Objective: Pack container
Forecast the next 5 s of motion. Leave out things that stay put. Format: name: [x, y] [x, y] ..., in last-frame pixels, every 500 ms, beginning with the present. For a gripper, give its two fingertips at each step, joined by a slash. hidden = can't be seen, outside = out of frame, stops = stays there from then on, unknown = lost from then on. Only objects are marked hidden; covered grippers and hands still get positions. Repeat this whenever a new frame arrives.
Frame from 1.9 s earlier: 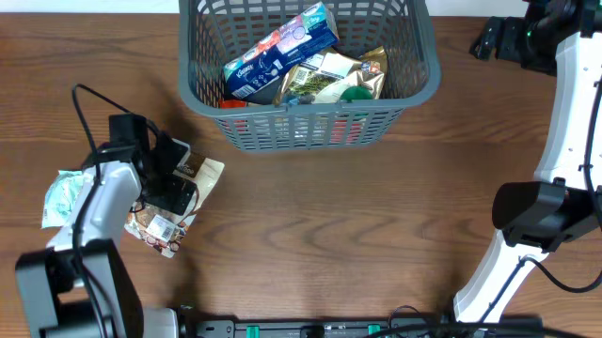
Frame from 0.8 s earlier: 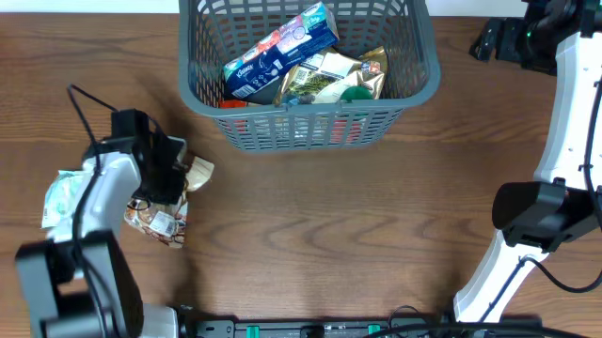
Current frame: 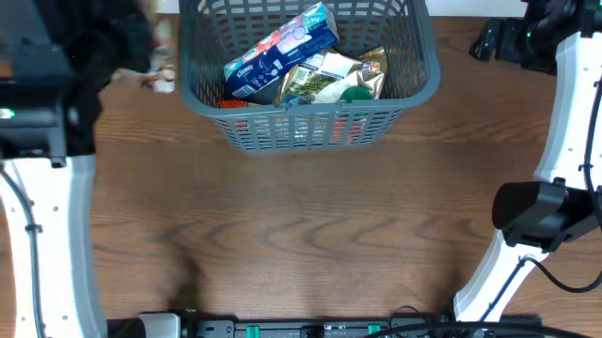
brown and cream snack pouch: [139, 42] [246, 52] [309, 79] [301, 94] stops
small teal packet: hidden hidden [63, 198] [63, 198] [63, 198] [63, 198] [63, 198] [63, 198] [63, 198] [63, 198] [74, 188]
robot's left gripper: [144, 5]/[149, 8] [279, 4]/[281, 9] [300, 83]/[300, 87] [289, 79]/[299, 121] outside/[242, 29] outside/[33, 96] [18, 156]/[76, 146] [33, 188]/[86, 187] [33, 201]/[82, 205] [44, 203]/[89, 207] [75, 197]/[85, 196]

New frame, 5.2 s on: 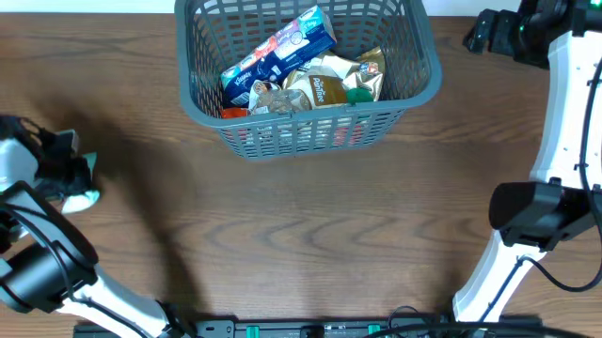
small teal packet: [80, 183] [90, 98] [246, 13] [246, 45] [246, 77] [240, 82] stops
robot's left gripper: [84, 187]/[87, 186] [74, 86]/[78, 86] [224, 12]/[226, 16] [232, 52]/[233, 55] [237, 74]/[241, 84] [229, 53]/[247, 92] [89, 23]/[148, 46] [63, 81]/[126, 79] [95, 129]/[157, 133] [139, 175]/[191, 187] [135, 184]/[188, 194]
robot's right gripper: [474, 41]/[524, 55] [507, 45]/[553, 68] [505, 49]/[552, 72] [504, 52]/[551, 75] [504, 53]/[550, 76] [504, 52]/[551, 74] [486, 32]/[535, 45] [458, 55]/[510, 65] [453, 80]/[514, 89] [405, 143]/[458, 148] [399, 178]/[448, 182]

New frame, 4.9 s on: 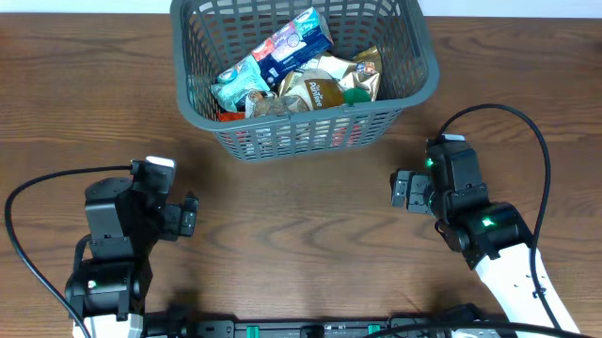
robot's left gripper: [136, 184]/[189, 194] [136, 184]/[188, 195] [136, 184]/[188, 195] [136, 185]/[188, 195] [136, 184]/[188, 195] [136, 184]/[188, 195] [136, 185]/[188, 195] [136, 184]/[188, 195] [135, 192]/[190, 202] [148, 175]/[207, 187] [146, 191]/[199, 190]
robot's right gripper: [399, 178]/[448, 182] [399, 178]/[448, 182] [401, 178]/[450, 183] [428, 203]/[475, 212] [430, 178]/[482, 178] [422, 188]/[473, 187] stops

